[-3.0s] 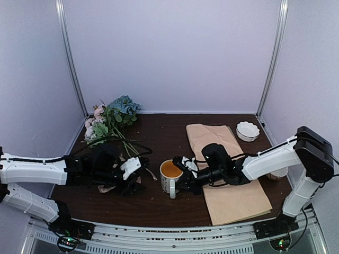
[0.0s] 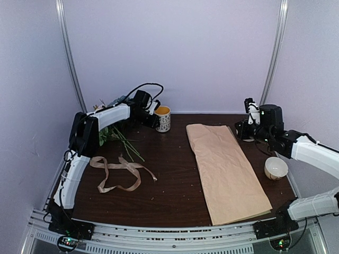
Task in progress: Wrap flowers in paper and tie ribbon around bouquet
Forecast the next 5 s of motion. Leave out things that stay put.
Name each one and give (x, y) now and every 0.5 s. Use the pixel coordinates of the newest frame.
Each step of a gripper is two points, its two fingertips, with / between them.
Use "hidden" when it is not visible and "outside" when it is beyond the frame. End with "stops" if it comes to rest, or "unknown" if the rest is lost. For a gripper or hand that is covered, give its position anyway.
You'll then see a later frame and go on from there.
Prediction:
green and peach wrapping paper: (225, 173) (225, 173) (225, 173) (225, 173) (222, 174) (209, 175) (197, 175) (200, 168) (200, 161) (198, 155) (196, 149)
robot's left gripper: (154, 124)/(160, 126) (155, 117)/(160, 117) (148, 123)/(155, 125) (172, 139)/(180, 148) (178, 143)/(185, 152) (178, 148)/(185, 156) (174, 148)/(182, 156) (171, 151)/(178, 159) (182, 127)/(190, 146) (183, 125)/(193, 142) (183, 135)/(192, 147)
robot's right gripper: (236, 124)/(236, 124) (246, 136)/(248, 136) (244, 154)/(255, 153) (237, 161)/(252, 160) (232, 165)/(248, 165) (224, 164)/(230, 165) (213, 164)/(217, 165) (212, 160)/(212, 161) (207, 131)/(207, 131) (204, 121)/(204, 121) (202, 120)/(203, 120)

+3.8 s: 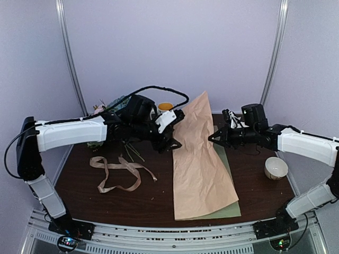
green and peach wrapping paper: (201, 164) (199, 158) (196, 151) (195, 149) (193, 148) (193, 150) (193, 151) (193, 152) (190, 152) (189, 155) (188, 157)
robot's left gripper: (174, 132)/(181, 147) (181, 127)/(191, 144) (187, 126)/(199, 143) (185, 140)/(190, 146) (186, 130)/(194, 148) (185, 142)/(186, 143) (189, 143)/(191, 149) (191, 129)/(200, 154) (189, 136)/(191, 140) (180, 136)/(180, 136) (152, 133)/(152, 133)
robot's right gripper: (209, 139)/(209, 139) (206, 125)/(206, 125) (202, 120)/(203, 120) (203, 121)/(203, 121) (203, 121)/(203, 121) (204, 121)/(204, 121) (207, 119)/(207, 119) (206, 115)/(206, 115) (207, 118)/(207, 118) (210, 112)/(217, 114) (209, 129)/(220, 129)

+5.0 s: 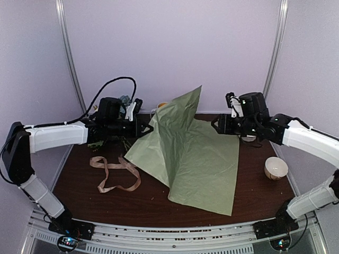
green and peach wrapping paper: (188, 157) (182, 160) (177, 163) (176, 167) (189, 174) (195, 173) stops
white and lilac flower bunch: (103, 134) (103, 134) (103, 134) (103, 134) (103, 134) (103, 134) (103, 134) (103, 134) (103, 134) (101, 134) (92, 123)
robot's left gripper: (153, 129)/(153, 129) (144, 146)/(144, 146) (136, 145)/(136, 145) (131, 137)/(131, 137) (142, 143)/(142, 143) (151, 141)/(151, 141) (136, 123)/(147, 132) (84, 132)/(97, 129) (89, 143)/(102, 134) (96, 141)/(102, 136) (84, 124)/(84, 124)
robot's right gripper: (212, 123)/(223, 124) (213, 163)/(222, 161) (211, 179)/(218, 176) (192, 197)/(199, 193) (216, 173)/(225, 171) (223, 171)/(232, 169) (224, 159)/(233, 158) (221, 156)/(229, 155) (217, 159)/(225, 158) stops

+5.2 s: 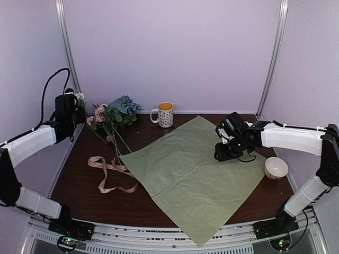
white and lilac flower bunch: (86, 116) (139, 102) (171, 103) (177, 100) (185, 132) (185, 145) stops
leafy pale pink rose stem: (105, 130) (105, 130) (105, 130) (105, 130) (105, 130) (105, 130) (105, 130) (105, 130) (104, 129) (102, 129) (98, 124)
small dark pink rose: (108, 131) (108, 131) hidden hidden (108, 131) (108, 131) (108, 131) (108, 131) (106, 131) (103, 130) (99, 128)
robot's left gripper: (77, 111)/(78, 111) (130, 100)/(130, 100) (161, 99)/(162, 99) (162, 99)/(166, 100) (125, 117)/(139, 116) (105, 131)/(118, 129) (104, 138)/(114, 135) (109, 135)/(114, 133) (99, 136)/(107, 134) (97, 131)/(106, 128) (101, 133)/(102, 133)
robot's right gripper: (215, 157)/(223, 155) (193, 142)/(201, 140) (170, 132)/(182, 131) (177, 128)/(178, 128) (187, 156)/(188, 156) (188, 156)/(198, 156) (195, 149)/(206, 148) (196, 151)/(208, 150) (198, 153)/(209, 152) (198, 150)/(209, 149) (198, 150)/(210, 148)

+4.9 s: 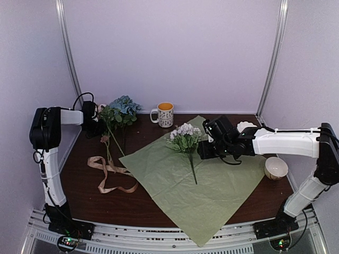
white and lilac flower bunch: (186, 146) (186, 146) (186, 146) (186, 146) (186, 146) (186, 146) (186, 146) (186, 146) (188, 146) (192, 146) (193, 147)
leafy pale pink rose stem: (101, 129) (90, 113) (83, 95) (105, 76) (132, 71) (152, 73) (181, 93) (208, 118) (210, 138) (211, 148) (211, 148)
small dark pink rose: (102, 131) (91, 120) (85, 108) (102, 86) (127, 78) (146, 81) (167, 122) (187, 173) (189, 188) stops
pink rose stem with two large blooms: (108, 125) (104, 127) (101, 129) stops
peach satin ribbon: (113, 174) (108, 175) (105, 176) stops
robot's left gripper: (102, 133)/(104, 132) (89, 118)/(89, 118) (84, 97)/(85, 97) (98, 74)/(99, 74) (139, 79)/(139, 79) (158, 77)/(158, 77) (159, 80)/(161, 81) (116, 108)/(129, 105) (106, 120)/(119, 117) (105, 123)/(119, 120) (104, 124)/(118, 122)
robot's right gripper: (198, 150)/(210, 149) (199, 149)/(211, 147) (199, 147)/(211, 145) (189, 135)/(200, 132) (156, 126)/(168, 117) (157, 126)/(164, 119) (165, 123)/(165, 123) (207, 144)/(208, 144) (203, 157)/(204, 158) (205, 156)/(216, 155) (187, 179)/(200, 172)

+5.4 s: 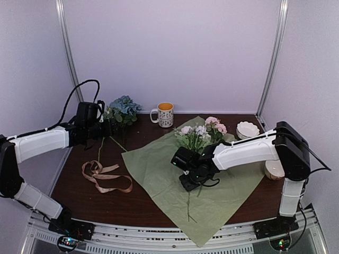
small dark pink rose: (189, 188) (186, 177) (194, 169) (209, 163) (213, 162) stops
pink rose stem with two large blooms: (100, 129) (100, 129) (100, 129) (100, 129) (100, 129) (103, 120) (119, 91) (138, 57) (168, 67) (190, 81) (199, 89)
robot's left gripper: (104, 127)/(118, 125) (103, 126)/(117, 125) (94, 126)/(105, 122) (104, 134)/(111, 129) (111, 138)/(118, 133) (112, 134)/(112, 134) (97, 106)/(97, 106) (134, 92)/(134, 92) (164, 113)/(164, 114) (170, 123)/(171, 126) (133, 102)/(147, 108)
robot's right gripper: (187, 185)/(192, 182) (186, 181)/(186, 181) (202, 141)/(203, 141) (205, 150)/(211, 152) (206, 144)/(213, 147) (210, 140)/(218, 142) (216, 139)/(224, 140) (200, 126)/(207, 125) (166, 105)/(173, 99) (167, 103)/(168, 102) (202, 131)/(203, 131)

